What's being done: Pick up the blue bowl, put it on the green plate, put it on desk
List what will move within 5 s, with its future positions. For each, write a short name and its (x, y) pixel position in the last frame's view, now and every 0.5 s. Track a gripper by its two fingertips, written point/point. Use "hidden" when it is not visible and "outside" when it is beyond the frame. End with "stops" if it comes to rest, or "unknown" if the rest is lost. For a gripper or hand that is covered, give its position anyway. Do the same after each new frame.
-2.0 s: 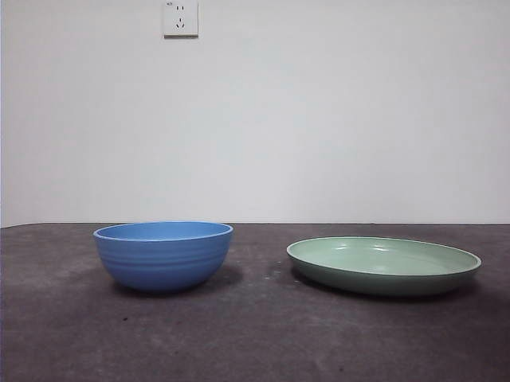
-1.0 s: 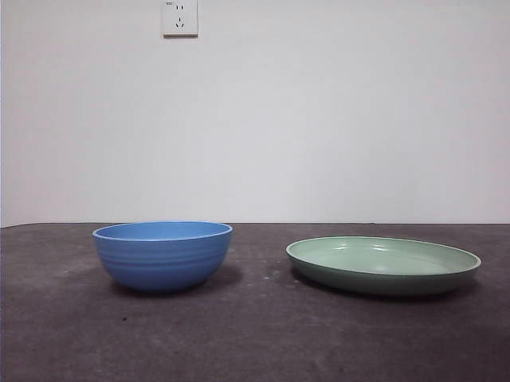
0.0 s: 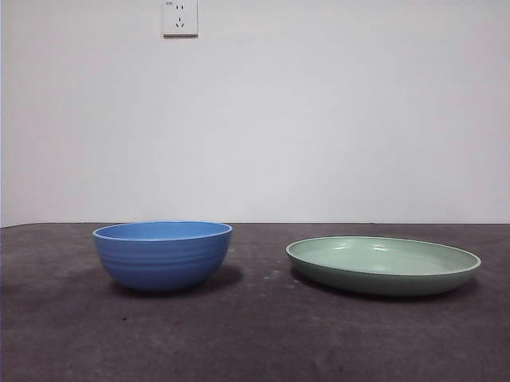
blue bowl: (163, 255) (163, 255) (163, 255) (163, 255) (163, 255) (163, 255) (163, 255) (163, 255) (173, 241) (294, 164) (354, 207)
left black gripper: outside (1, 37)/(6, 31) (0, 45)/(13, 18) (3, 56)/(30, 8) (25, 102)/(76, 57) (67, 170)/(120, 149) (90, 235)/(143, 226) (98, 240)/(120, 238) (110, 224)/(128, 230) (234, 161)/(246, 161) (293, 202)/(306, 201)
right black gripper: outside (507, 31)/(508, 37) (502, 21)/(508, 43) outside outside outside outside outside outside outside outside

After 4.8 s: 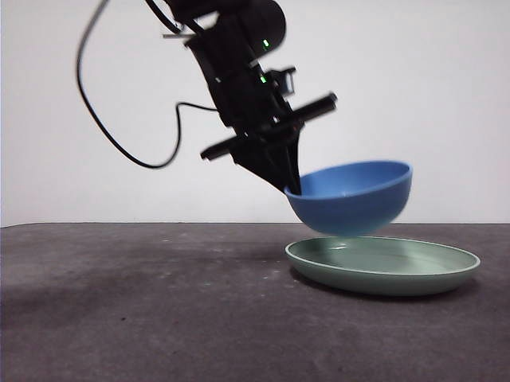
blue bowl: (349, 197) (362, 223) (372, 244) (373, 244) (373, 244) (373, 244) (373, 244) (373, 244) (373, 244) (370, 236) (330, 203)
green plate: (383, 266) (383, 266) (383, 266) (383, 266) (383, 266) (383, 266) (383, 266) (383, 266) (383, 266) (382, 258) (342, 226)
left black gripper: (288, 194)/(299, 195) (300, 216)/(317, 212) (303, 212)/(330, 203) (263, 112)/(305, 94) (185, 36)/(225, 2) (147, 58)/(179, 1) stops
right black gripper: outside outside outside outside outside outside outside (458, 178)/(503, 195) (448, 254)/(481, 264) (453, 253)/(473, 251) (413, 216)/(432, 213)

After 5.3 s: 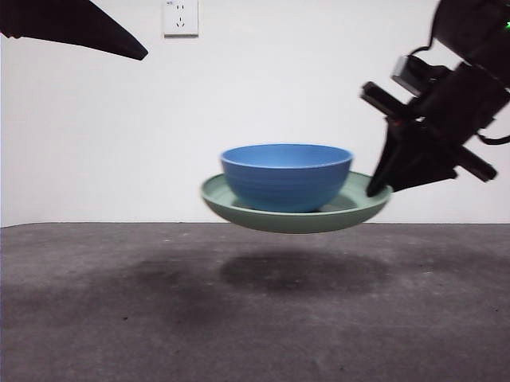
blue bowl: (287, 177) (235, 210) (227, 244) stops
green plate: (296, 201) (245, 232) (238, 266) stops
left black gripper: (147, 56)/(175, 0) (146, 56)/(175, 0) (144, 57)/(173, 0) (142, 60)/(170, 1) (141, 61)/(170, 2) (145, 54)/(166, 9) (151, 41)/(161, 23) (153, 37)/(160, 25) outside outside outside
right black gripper: (370, 195)/(387, 193) (323, 227)/(337, 228) (314, 257)/(331, 263) (316, 217)/(341, 231) (367, 118)/(394, 136) (411, 77)/(434, 95) (429, 81)/(443, 92) stops

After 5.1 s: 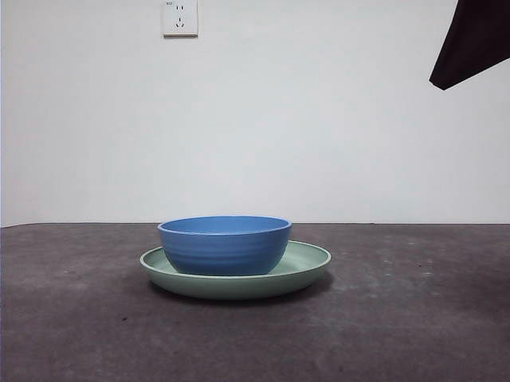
right black gripper: (430, 80)/(443, 90) (430, 80)/(443, 90) (430, 80)/(443, 90) (430, 80)/(443, 90) (450, 54)/(462, 63) (488, 1)/(497, 8) outside outside outside outside outside

